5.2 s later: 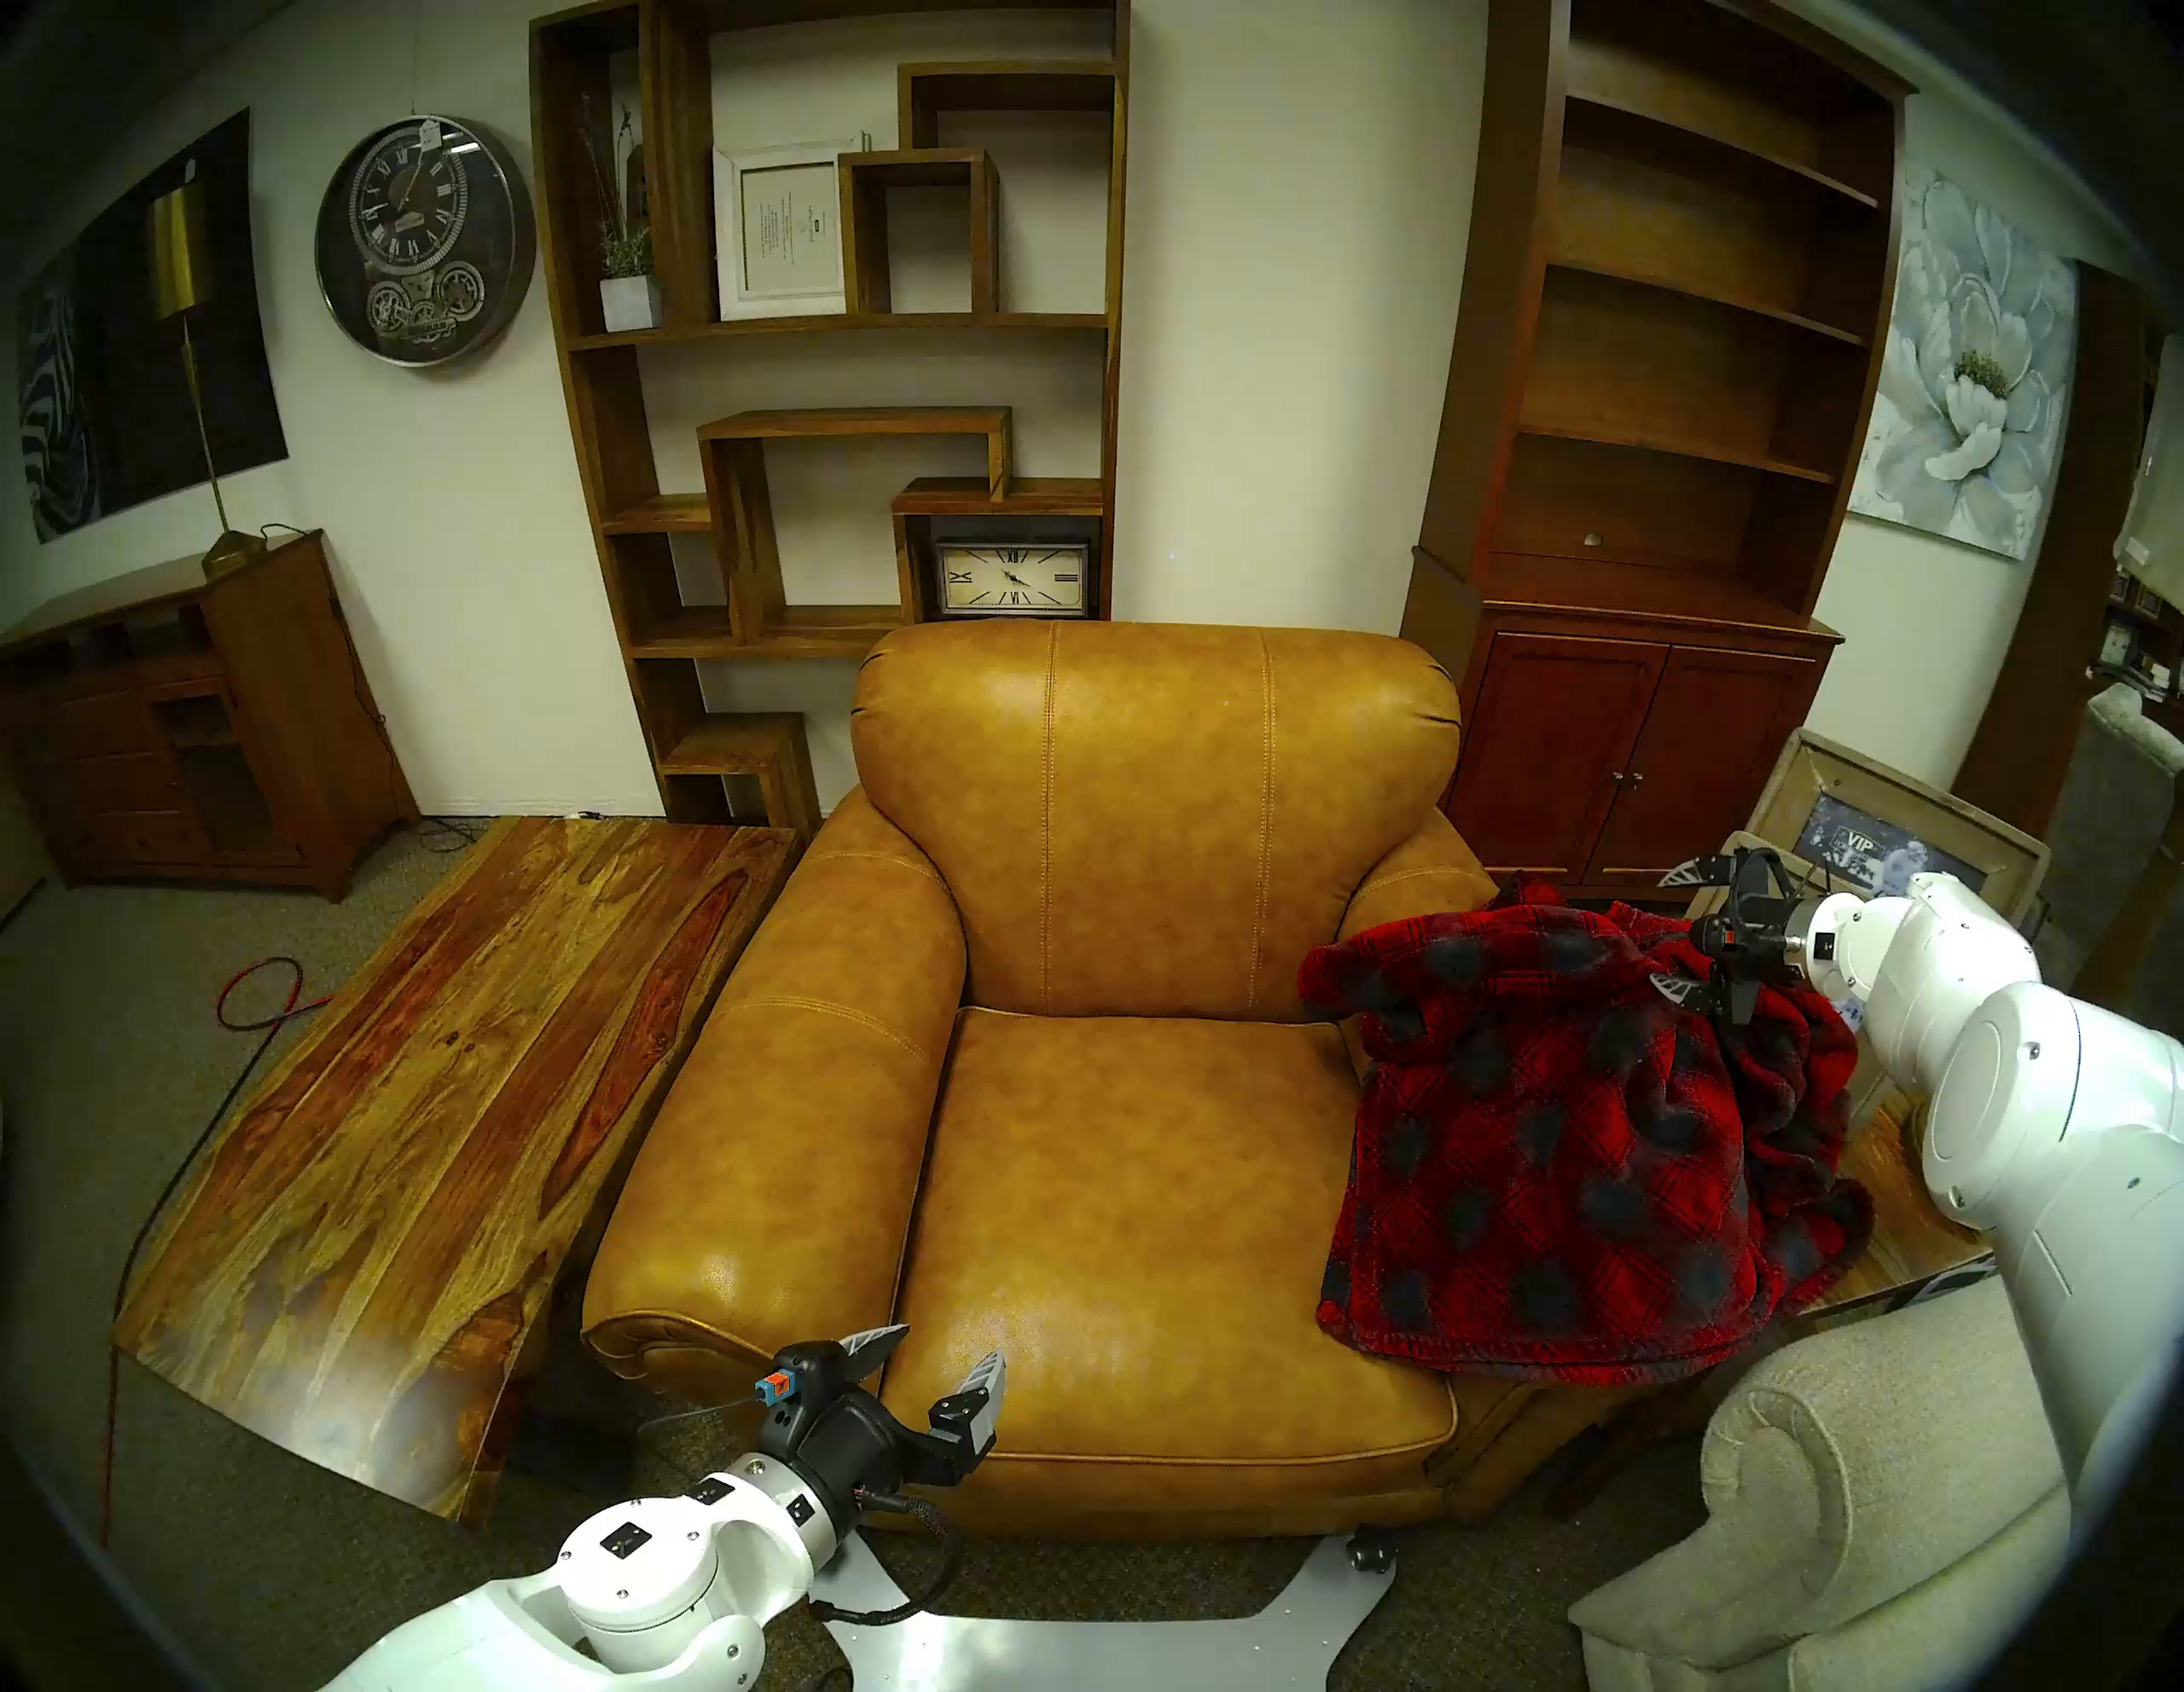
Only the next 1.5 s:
robot's right gripper: [1667, 871]/[1659, 953] [1684, 746]/[1638, 820] [1655, 763]/[1585, 813] [1560, 885]/[1508, 941]

